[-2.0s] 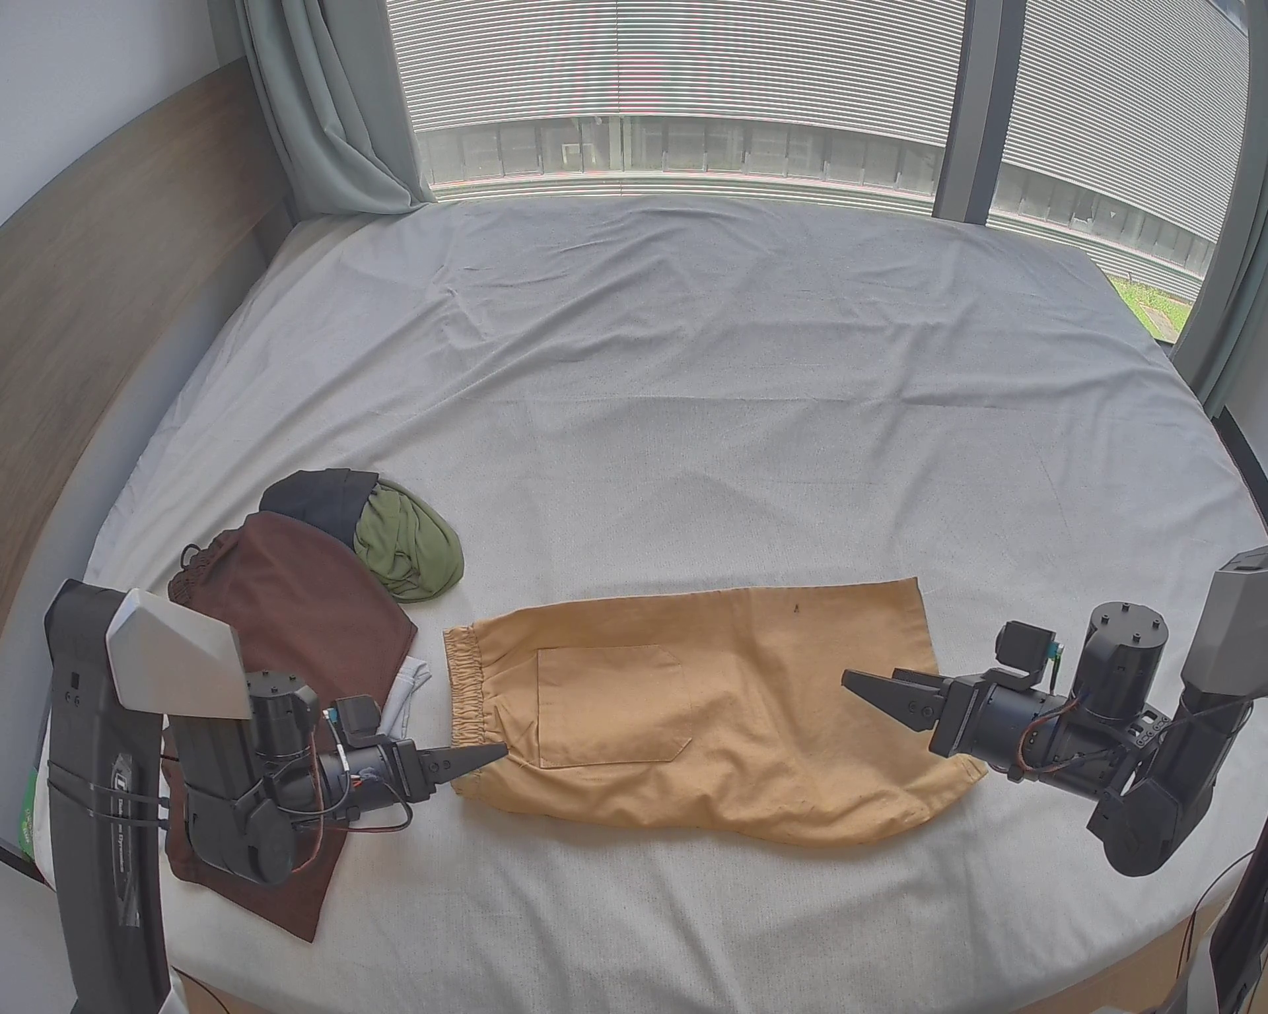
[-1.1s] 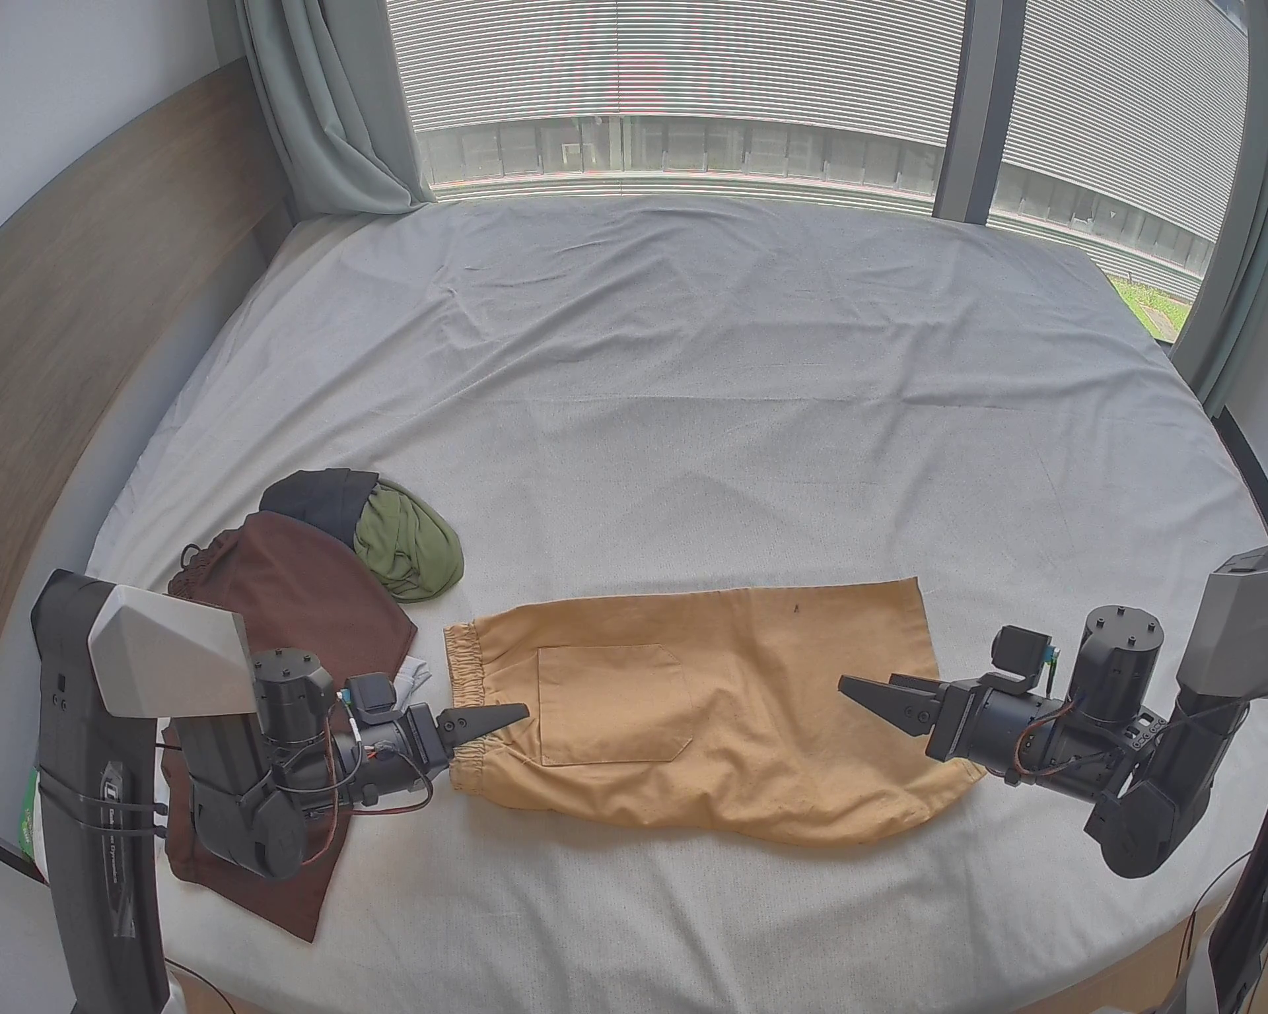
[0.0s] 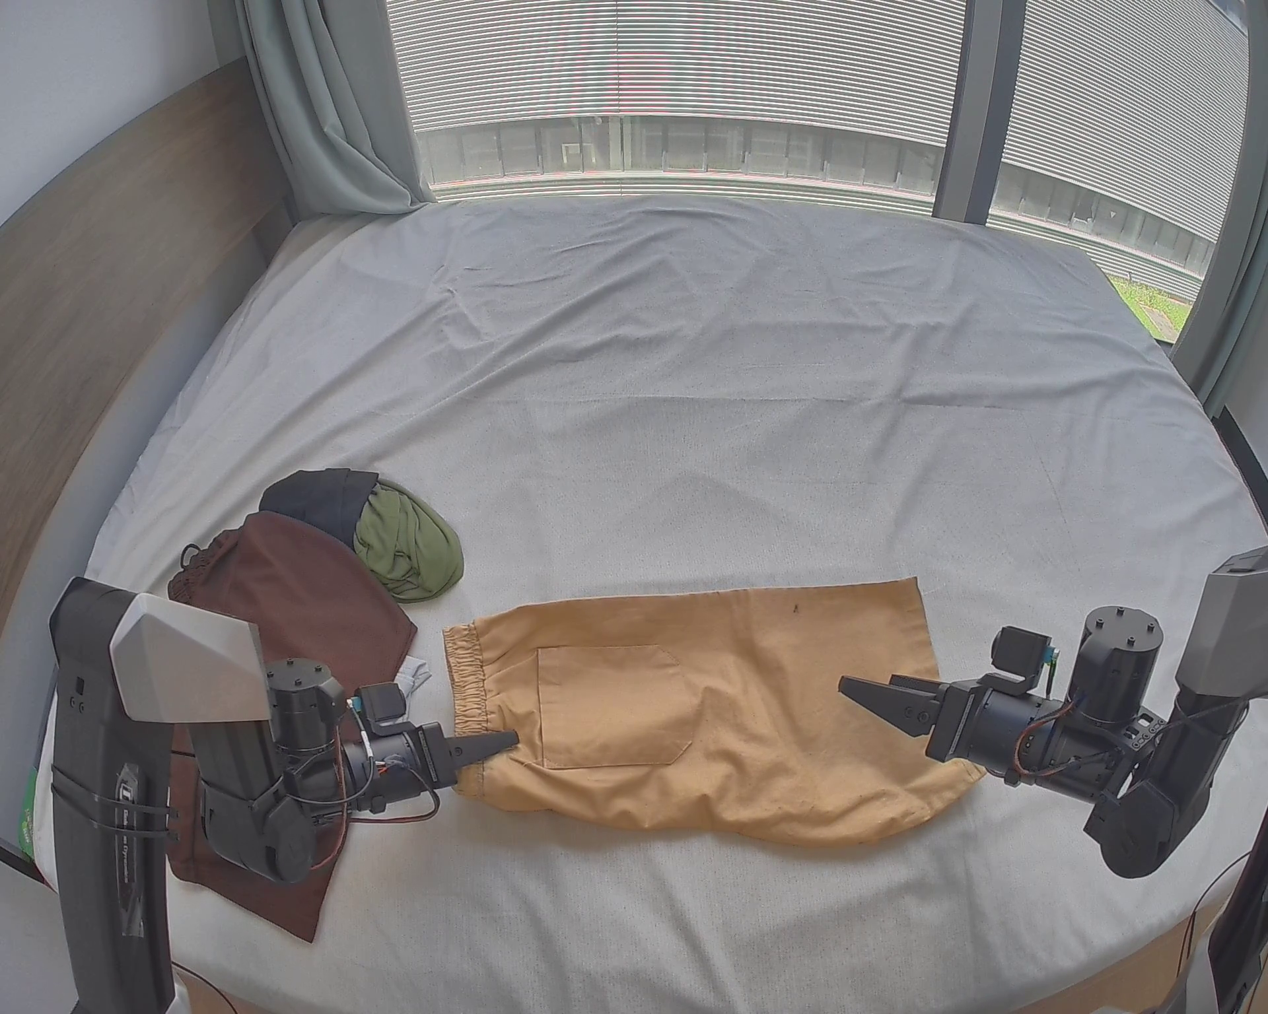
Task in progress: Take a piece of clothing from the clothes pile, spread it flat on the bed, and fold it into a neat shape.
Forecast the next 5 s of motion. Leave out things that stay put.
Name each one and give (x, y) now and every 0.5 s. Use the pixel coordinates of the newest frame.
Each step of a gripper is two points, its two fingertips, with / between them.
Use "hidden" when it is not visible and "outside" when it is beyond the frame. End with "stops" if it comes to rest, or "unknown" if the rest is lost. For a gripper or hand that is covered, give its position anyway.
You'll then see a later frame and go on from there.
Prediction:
tan shorts: (717, 709) (713, 709) (709, 707) (675, 708) (643, 709) (627, 710) (640, 713) (652, 715) (664, 714) (678, 713) (698, 713)
robot's left gripper: (510, 741)/(516, 739) (501, 735)/(507, 735) (493, 730)/(499, 731) (455, 702)/(461, 702) (413, 687)/(416, 687) (399, 681)/(402, 681) (439, 687)/(444, 688) (480, 690)/(485, 692) (516, 679)/(521, 681) (559, 675)/(565, 677) (608, 664)/(615, 665)

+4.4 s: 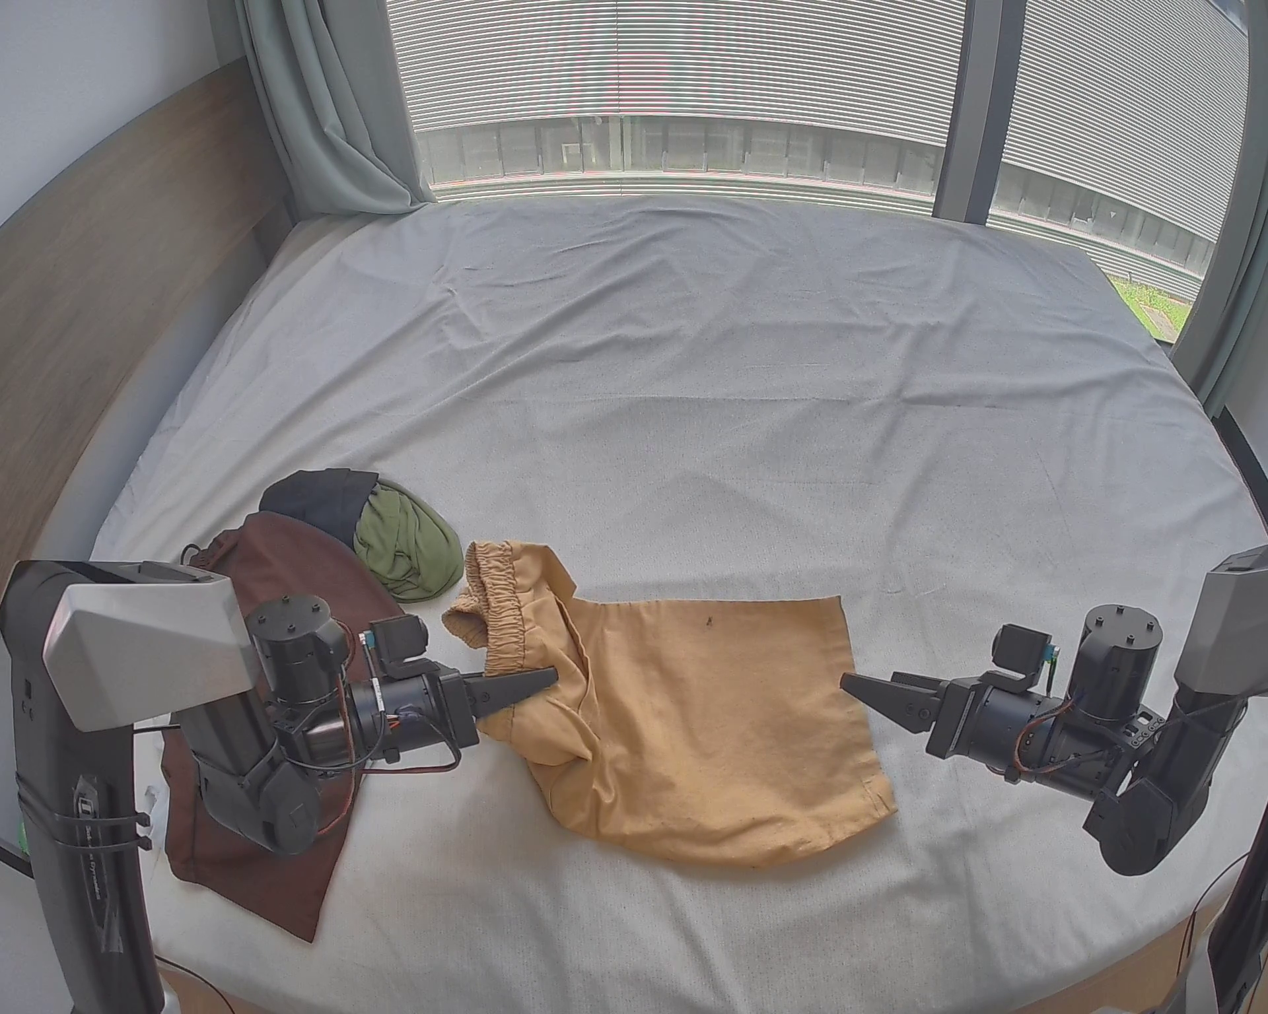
tan shorts: (674, 713) (694, 713) (715, 713) (730, 715) (739, 720) (747, 726) (750, 729) stops
robot's left gripper: (549, 675)/(555, 677) (595, 666)/(602, 668) (661, 666)/(668, 668) (710, 686)/(716, 686) (743, 716)/(750, 717) (757, 727)/(764, 729) (738, 700)/(788, 707) (669, 662)/(717, 667) (519, 659)/(561, 674) (420, 638)/(468, 698) (422, 671)/(469, 759)
robot's right gripper: (845, 676)/(895, 674) (847, 671)/(896, 669) (868, 645)/(915, 647) (880, 626)/(927, 632) (889, 612)/(934, 620) (889, 610)/(935, 618) (888, 612)/(934, 620) (879, 636)/(925, 641) (854, 673)/(902, 673) (837, 696)/(888, 689) (805, 766)/(859, 752)

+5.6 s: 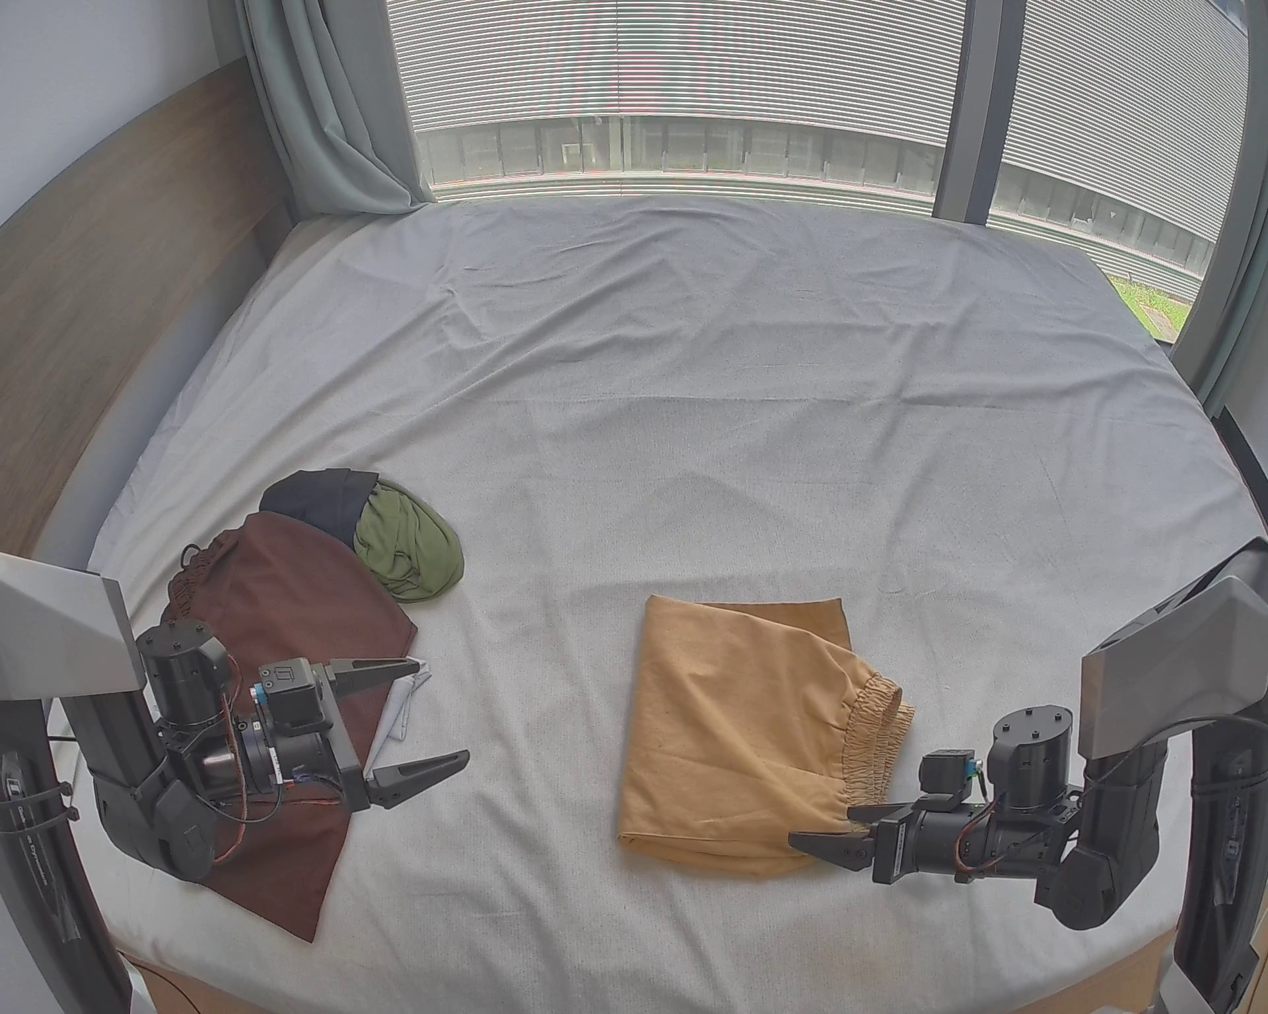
tan shorts: (759, 737) (759, 737) (757, 736) (756, 735) (755, 735) (756, 734) (756, 733) (752, 731) (746, 728) (743, 714) (737, 695)
robot's right gripper: (793, 835)/(851, 812) (803, 838)/(860, 814) (844, 816)/(902, 793) (839, 824)/(895, 808) (798, 810)/(849, 811) (796, 804)/(842, 804) (815, 805)/(825, 805) (809, 800)/(819, 799) (797, 785)/(807, 784) (788, 754)/(797, 753) (780, 706)/(788, 704)

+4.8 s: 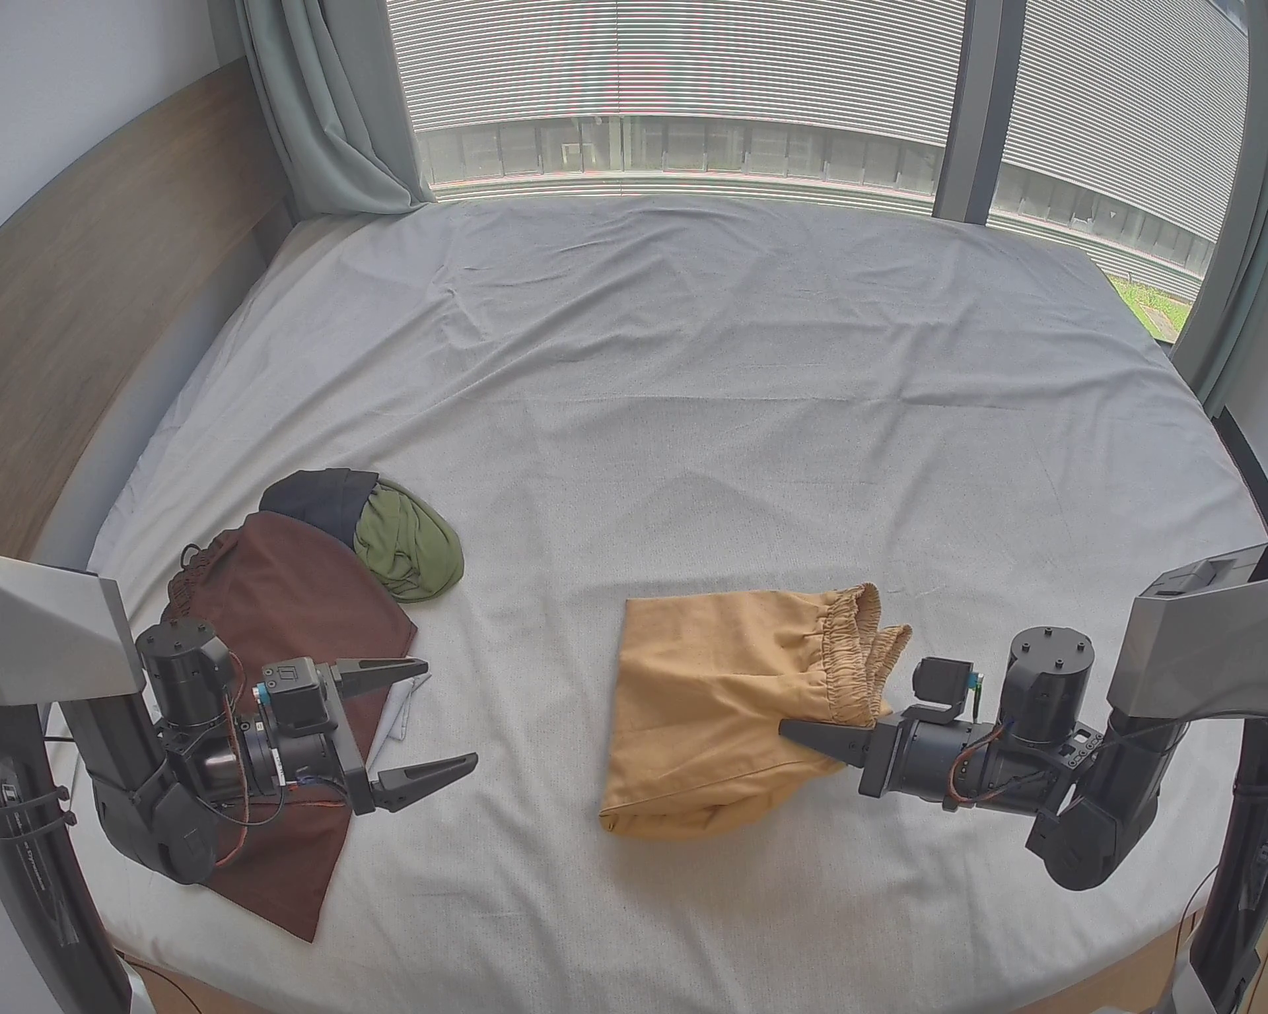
tan shorts: (739, 703) (734, 682) (731, 661) (735, 618) (724, 597) (714, 577) (703, 548) (696, 516) (693, 502) (691, 526) (690, 580)
robot's right gripper: (783, 723)/(791, 721) (779, 680)/(786, 678) (779, 643)/(785, 640) (790, 586)/(792, 584) (782, 538)/(782, 537) (760, 543)/(762, 542) (758, 491)/(758, 492) (745, 484)/(745, 485) (753, 437)/(752, 439) (738, 498)/(738, 500) (743, 584)/(746, 586)

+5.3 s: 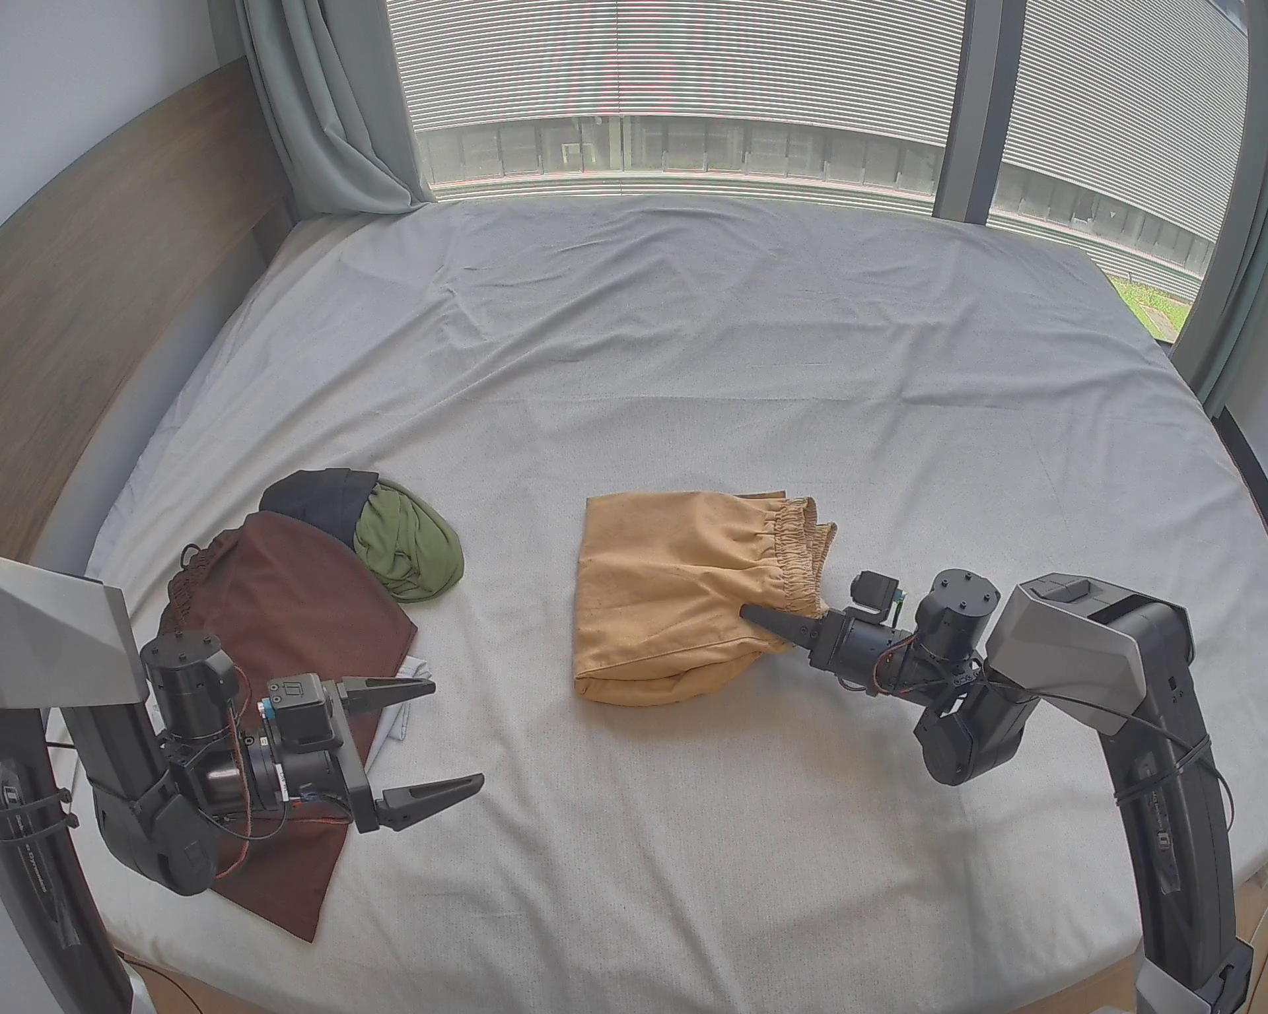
robot's left gripper: (434, 690)/(480, 780) (436, 690)/(481, 780) (437, 690)/(482, 780) (437, 688)/(482, 778) (436, 684)/(482, 776) (436, 684)/(481, 776) (436, 685)/(482, 777) (436, 685)/(482, 777) (441, 686)/(487, 779) (449, 677)/(493, 785) (466, 706)/(506, 849)
robot's right gripper: (745, 607)/(749, 608) (747, 617)/(751, 618) (742, 634)/(764, 640) (761, 735)/(787, 728) (766, 638)/(783, 634) (757, 625)/(777, 629) (773, 558)/(793, 568) (784, 546)/(804, 558) (796, 534)/(815, 545) (822, 589)/(854, 570) (877, 705)/(919, 635)

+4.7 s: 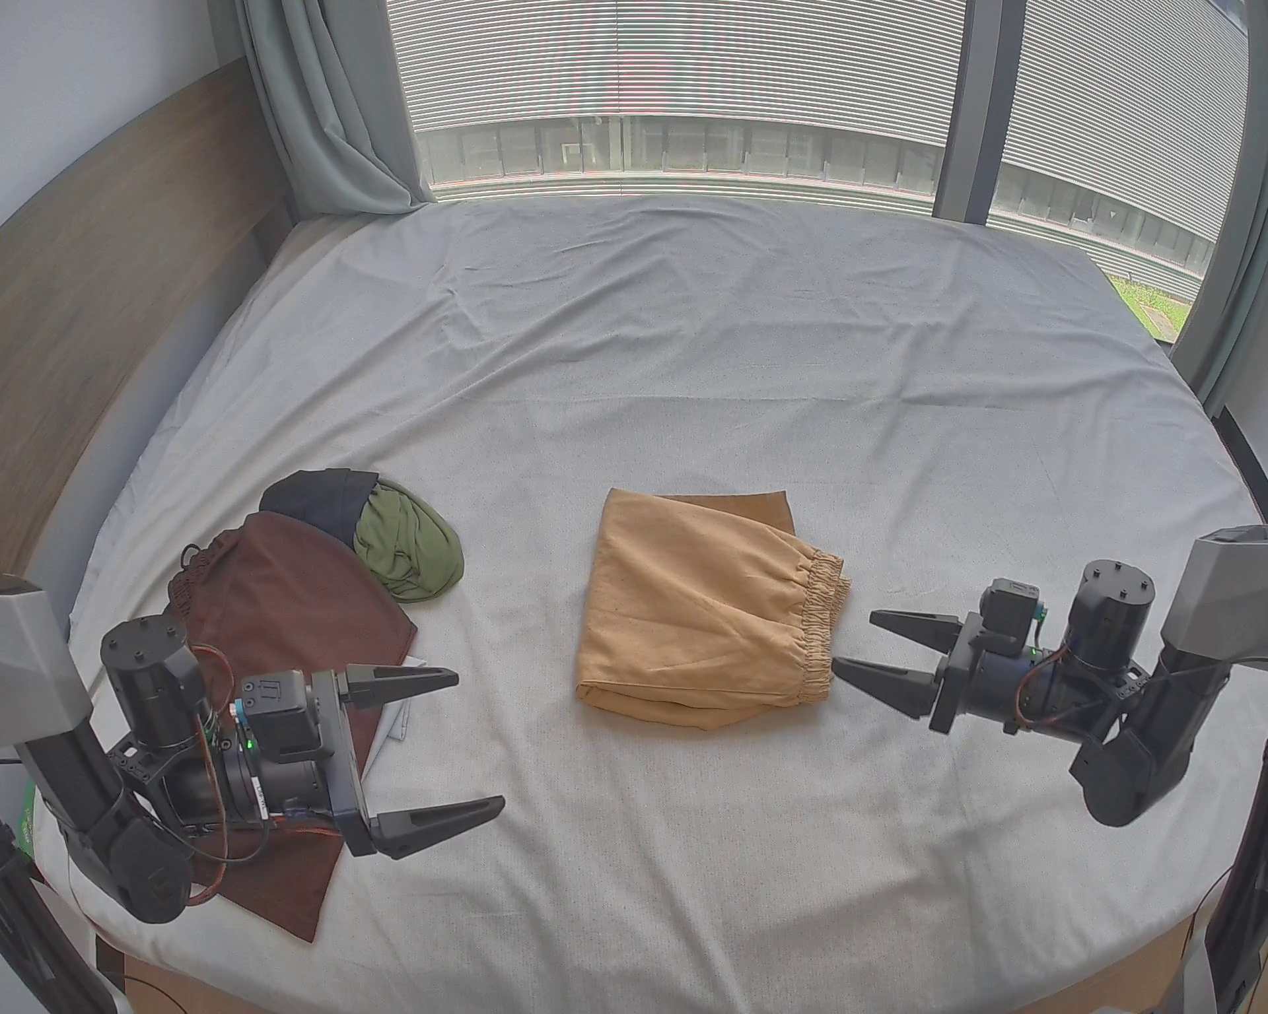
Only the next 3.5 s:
robot's left gripper: (455, 683)/(498, 802) (462, 728)/(500, 896) (420, 788)/(447, 1005) (398, 911)/outside (272, 985)/outside (120, 875)/outside (57, 841)/(145, 895) (51, 848)/(138, 892)
robot's right gripper: (835, 660)/(874, 614) (916, 714)/(959, 634) (1060, 663)/(1103, 567) (1136, 706)/(1177, 596) (1167, 864)/(1209, 731) (1186, 859)/(1255, 782) (1187, 860)/(1262, 789) (1205, 838)/outside

